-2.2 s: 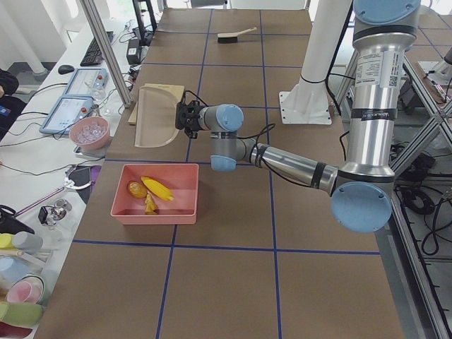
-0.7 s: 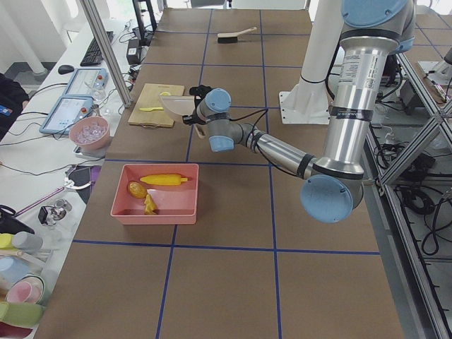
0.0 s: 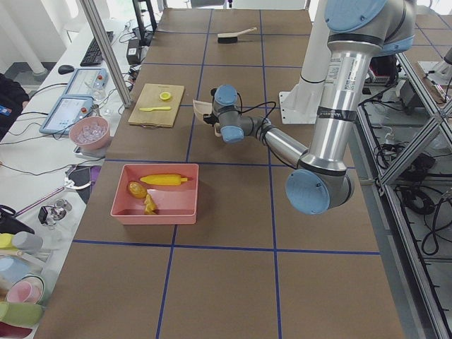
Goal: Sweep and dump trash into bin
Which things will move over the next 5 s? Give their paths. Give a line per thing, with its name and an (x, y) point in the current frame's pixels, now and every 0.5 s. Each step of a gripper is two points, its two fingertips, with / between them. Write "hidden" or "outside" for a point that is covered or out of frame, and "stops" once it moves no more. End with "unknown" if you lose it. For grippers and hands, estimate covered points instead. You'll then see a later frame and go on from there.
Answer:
beige dustpan: (211, 113) (227, 116) (229, 117) (223, 117) (219, 117) (222, 117) (223, 117) stops
robot's left gripper: (215, 125)/(221, 126) (226, 129)/(233, 130) (228, 126)/(234, 126) (217, 127)/(224, 127) (216, 126)/(222, 126) (218, 126)/(224, 126) (220, 126)/(226, 126) (220, 126)/(226, 126) (217, 124)/(229, 125) (206, 119)/(223, 120) (179, 128)/(198, 129)

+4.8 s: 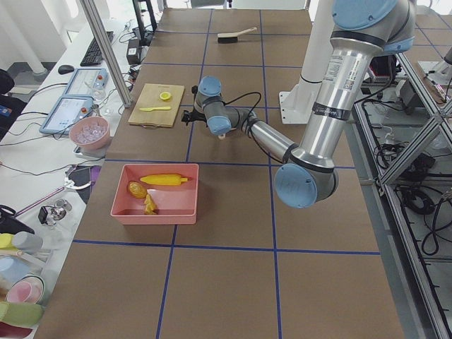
robot's left gripper: (190, 123)/(208, 124) (169, 148)/(188, 144) (166, 195)/(184, 182) (176, 226)/(191, 208) (183, 236)/(197, 215) (197, 248)/(208, 225) (205, 252)/(211, 226) stops

